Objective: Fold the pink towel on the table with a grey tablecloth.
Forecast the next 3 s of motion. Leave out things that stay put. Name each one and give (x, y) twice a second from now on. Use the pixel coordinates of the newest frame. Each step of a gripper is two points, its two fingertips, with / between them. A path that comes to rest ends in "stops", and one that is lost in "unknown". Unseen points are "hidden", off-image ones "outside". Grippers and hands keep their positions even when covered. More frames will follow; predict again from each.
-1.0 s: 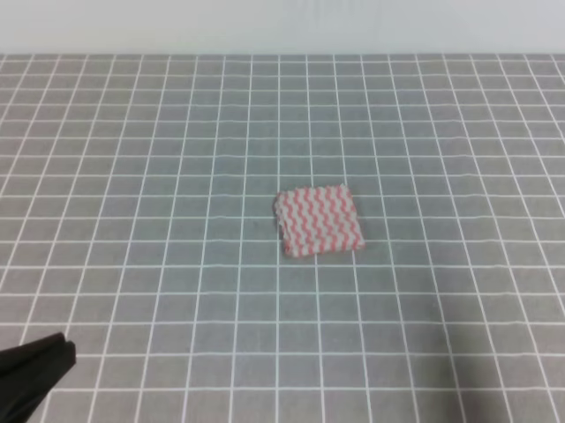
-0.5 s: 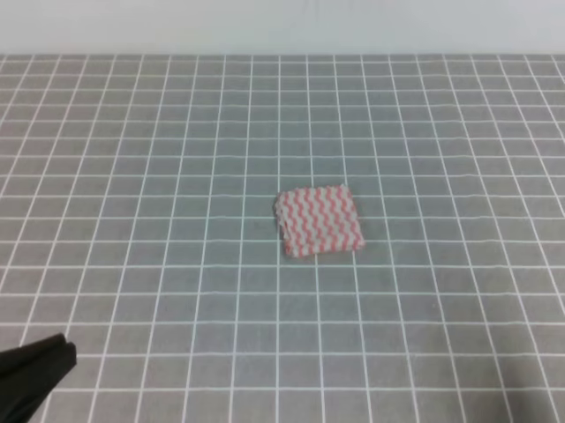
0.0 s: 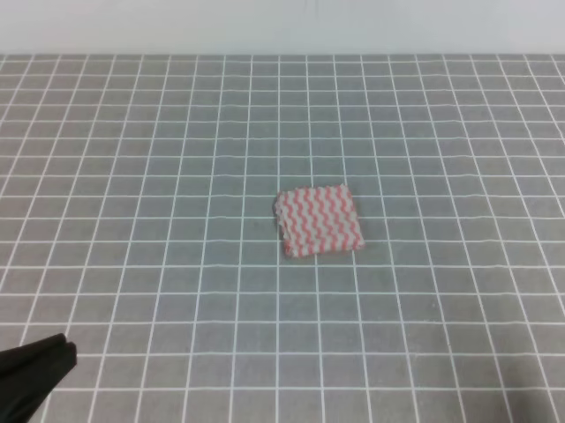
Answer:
left gripper: (63, 336)/(75, 352) (63, 336)/(75, 352) (14, 281)/(28, 295) outside outside outside outside

